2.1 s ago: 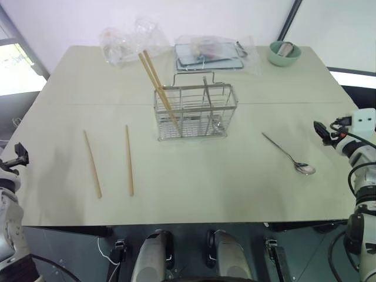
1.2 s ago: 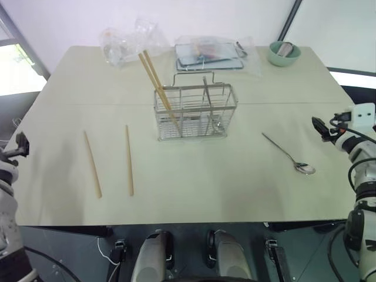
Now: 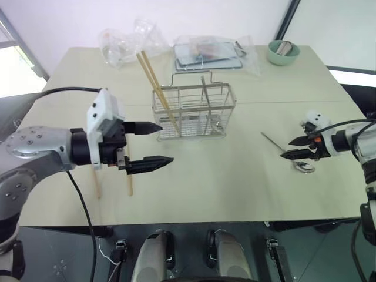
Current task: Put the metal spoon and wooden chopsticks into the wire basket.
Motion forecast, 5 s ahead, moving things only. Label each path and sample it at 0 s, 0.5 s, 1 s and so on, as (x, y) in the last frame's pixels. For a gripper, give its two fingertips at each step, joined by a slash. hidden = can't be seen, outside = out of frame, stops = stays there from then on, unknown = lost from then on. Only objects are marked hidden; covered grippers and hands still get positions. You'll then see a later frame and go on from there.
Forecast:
metal spoon: (290, 156) (288, 153) (283, 116) (234, 45) (213, 72) (213, 100) (212, 103) (215, 105) (219, 106) stops
wooden chopstick: (92, 164) (92, 164) (92, 164) (92, 164) (92, 164) (93, 164) (94, 164) (98, 161) (100, 160) (95, 103) (131, 58)
wooden chopstick: (129, 160) (129, 160) (129, 160) (129, 160) (129, 160) (130, 160) (130, 159) (133, 158) (136, 158) stops
left gripper: (163, 128)/(174, 159) (164, 121)/(176, 152) (159, 106)/(173, 135) (156, 86)/(173, 113) (155, 83)/(173, 110) (121, 94)/(139, 113) (80, 110)/(99, 118) (74, 130)/(89, 132) (87, 136)/(93, 137) (79, 84)/(83, 86) (120, 35)/(124, 36)
right gripper: (288, 144)/(280, 155) (281, 149)/(279, 151) (280, 113)/(278, 115) (231, 39)/(231, 42) (211, 69)/(210, 71) (226, 86)/(223, 97) (238, 109)/(243, 131) (243, 115)/(248, 141) (244, 114)/(246, 140) (244, 112)/(244, 136) (251, 108)/(249, 130)

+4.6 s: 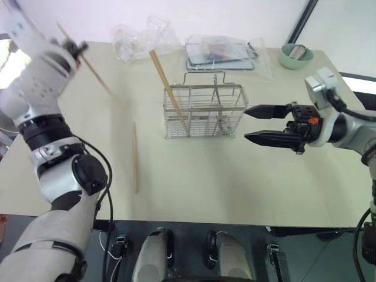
wooden chopstick: (89, 65) (142, 57) (172, 67) (170, 89) stops
left gripper: (69, 42)/(73, 43) (133, 33)/(137, 34) (168, 35)/(178, 36) (132, 48)/(151, 51) (88, 82)/(106, 87) (116, 115)/(126, 117) (122, 112)/(125, 113) (104, 78)/(107, 80) outside (127, 53)/(142, 55) (130, 128)/(147, 131)
right gripper: (244, 112)/(244, 136) (253, 107)/(250, 129) (259, 101)/(254, 122) (257, 98)/(252, 117) (250, 101)/(245, 119) (249, 103)/(244, 121) (248, 104)/(244, 121) (249, 102)/(245, 120) (254, 101)/(249, 118) (257, 103)/(252, 120) (255, 106)/(250, 123)

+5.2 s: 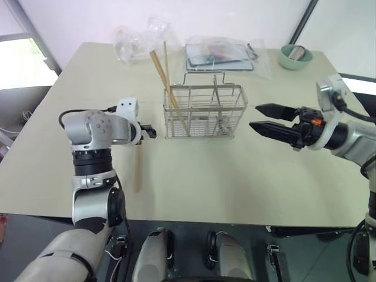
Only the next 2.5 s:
wooden chopstick: (138, 157) (143, 156) (162, 67) (177, 48) (181, 84) (178, 84)
left gripper: (132, 135)/(148, 136) (142, 135)/(146, 135) (156, 38)/(160, 39) (173, 22)/(180, 23) (163, 25)/(192, 36) (111, 32)/(132, 60)
right gripper: (255, 107)/(249, 123) (256, 105)/(250, 122) (258, 100)/(252, 117) (261, 99)/(254, 116) (266, 98)/(259, 115) (281, 94)/(272, 111)

